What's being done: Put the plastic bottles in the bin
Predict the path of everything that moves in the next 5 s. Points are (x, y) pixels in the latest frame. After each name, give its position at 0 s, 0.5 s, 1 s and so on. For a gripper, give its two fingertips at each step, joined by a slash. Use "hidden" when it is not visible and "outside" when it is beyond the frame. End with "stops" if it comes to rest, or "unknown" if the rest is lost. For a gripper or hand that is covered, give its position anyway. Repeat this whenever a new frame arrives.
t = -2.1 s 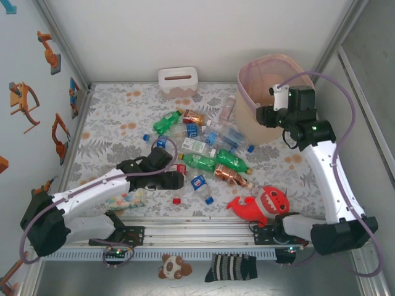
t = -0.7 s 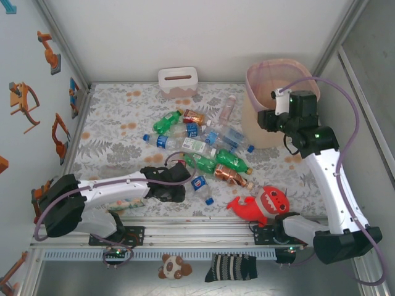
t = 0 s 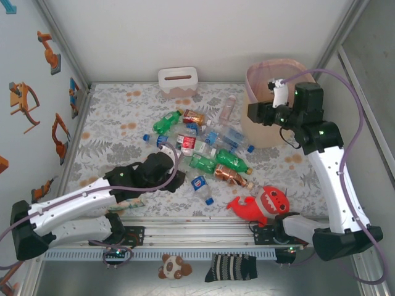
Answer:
clear bottle with red label: (187, 150) (217, 123) (238, 118) (241, 106) (254, 83) (273, 78) hidden hidden hidden (277, 108) (277, 108)
robot's left gripper: (177, 171)/(183, 174) (207, 143)/(211, 149) (228, 136)/(231, 145) (224, 125)/(232, 145) (215, 121)/(225, 143) (208, 121)/(220, 143) (206, 122)/(218, 142) (205, 123)/(218, 142) (203, 124)/(216, 143) (198, 122)/(212, 139) (191, 125)/(206, 139)
robot's right gripper: (247, 107)/(257, 105) (229, 114)/(234, 105) (229, 121)/(232, 108) (231, 112)/(234, 101) (239, 78)/(251, 71) (269, 67)/(283, 66) (281, 81)/(294, 80) (276, 99)/(287, 98) (269, 112)/(283, 110) (269, 105)/(286, 104) (274, 92)/(292, 92)

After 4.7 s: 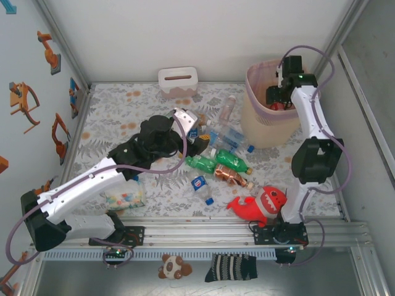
clear water bottle with blue label: hidden hidden (160, 141) (160, 141) (160, 141) (160, 141) (159, 139) (158, 130) (165, 118) (187, 121) (196, 122)
robot's left gripper: (193, 121)/(208, 136) (186, 124)/(202, 136) (162, 124)/(179, 129) (151, 134)/(165, 128) (143, 137)/(152, 127) (146, 143)/(150, 134) (146, 140)/(148, 135) (138, 117)/(141, 113) (156, 93)/(159, 92) (187, 95)/(189, 99) (197, 96)/(197, 102)
robot's right gripper: (271, 99)/(289, 98) (276, 87)/(294, 87) (285, 84)/(305, 85) (285, 96)/(304, 97) (286, 98)/(305, 99) (286, 99)/(305, 100) (285, 101)/(304, 102) (264, 104)/(279, 103) (234, 108)/(244, 99) (206, 115)/(213, 102) (195, 129)/(197, 115)

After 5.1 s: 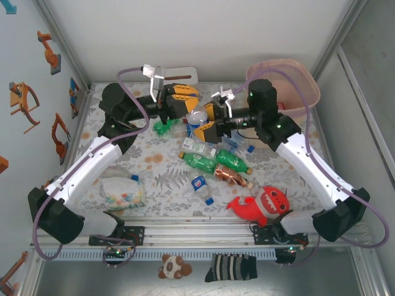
clear water bottle with blue label: (197, 122) (199, 121) (206, 106) (259, 75) (282, 74) (269, 99) hidden hidden hidden hidden hidden
robot's left gripper: (197, 96)/(197, 102) (194, 91)/(195, 106) (175, 93)/(182, 114) (164, 100)/(176, 118) (163, 103)/(175, 120) (164, 106)/(177, 121) (167, 114)/(180, 124) (167, 119)/(181, 125) (162, 123)/(176, 124) (163, 134)/(177, 130) (172, 159)/(187, 152)
robot's right gripper: (195, 132)/(195, 118) (195, 130)/(195, 120) (202, 112)/(207, 103) (251, 72)/(261, 71) (274, 77)/(284, 79) (261, 108)/(271, 109) (252, 117)/(262, 119) (250, 117)/(264, 119) (257, 106)/(274, 107) (265, 97)/(283, 98) (269, 95)/(288, 96)

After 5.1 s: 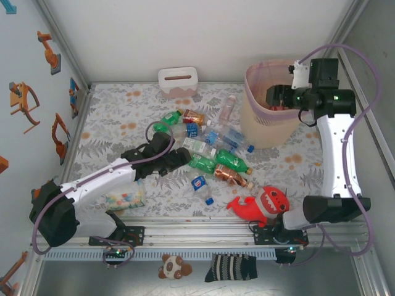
clear Pepsi bottle: (200, 186) (200, 186) (200, 186) (200, 186) (198, 183) (198, 173) (204, 151) (209, 134) (208, 131) (207, 128) (210, 118)
robot's left gripper: (173, 165)/(188, 158) (183, 179)/(196, 170) (188, 179)/(200, 170) (190, 180)/(201, 172) (191, 180)/(200, 173) (188, 161)/(198, 158) (199, 133)/(207, 137) (210, 116)/(212, 128) (207, 114)/(209, 129) (205, 112)/(207, 128) (190, 105)/(197, 130)
robot's right gripper: (268, 96)/(287, 97) (263, 100)/(281, 101) (264, 98)/(281, 99) (264, 98)/(281, 99) (265, 98)/(282, 99) (259, 103)/(273, 104) (233, 116)/(240, 110) (219, 129)/(222, 111) (211, 140)/(211, 124) (212, 137)/(211, 126) (212, 128)/(213, 119)

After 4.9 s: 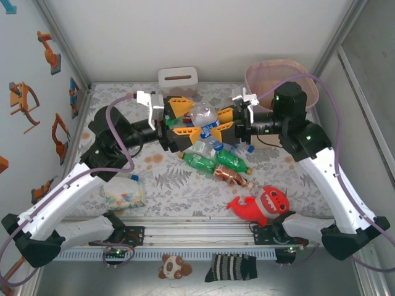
clear Pepsi bottle: (207, 125) (222, 93) (254, 87) (280, 81) hidden hidden hidden hidden hidden hidden hidden
robot's left gripper: (194, 106)/(200, 130) (182, 105)/(192, 128) (184, 107)/(195, 128) (185, 111)/(198, 127) (186, 114)/(199, 128) (187, 115)/(201, 128) (182, 119)/(197, 129) (174, 121)/(190, 130) (159, 117)/(174, 121) (156, 117)/(169, 121) (155, 119)/(168, 123)
robot's right gripper: (211, 131)/(212, 122) (224, 100)/(231, 93) (263, 72)/(274, 70) (276, 83)/(286, 82) (277, 106)/(286, 103) (273, 115)/(284, 113) (269, 117)/(284, 114) (274, 98)/(290, 96) (276, 89)/(293, 88) (277, 92)/(295, 91) (276, 92)/(294, 91)

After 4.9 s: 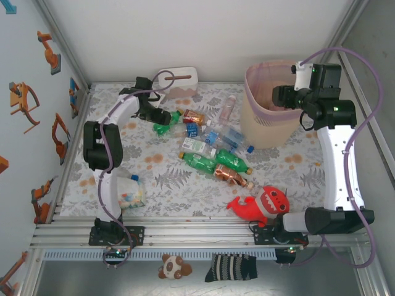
green bottle with yellow cap: (167, 123) (167, 123) (167, 122) (166, 116) (165, 108) (168, 98) (179, 84) (186, 85) (189, 87) (194, 85) (200, 81)
robot's left gripper: (155, 119)/(168, 123) (157, 123)/(169, 125) (158, 128)/(169, 130) (158, 131)/(167, 132) (156, 127)/(165, 128) (163, 110)/(171, 112) (179, 95)/(184, 103) (188, 97)/(191, 108) (190, 99)/(193, 112) (190, 99)/(193, 112) (188, 96)/(192, 113)
robot's right gripper: (276, 92)/(294, 91) (276, 92)/(294, 91) (274, 92)/(292, 91) (273, 93)/(291, 92) (264, 92)/(280, 92) (250, 84)/(262, 81) (223, 89)/(231, 78) (198, 96)/(204, 78) (182, 97)/(187, 80) (180, 97)/(182, 84) (180, 96)/(182, 85)

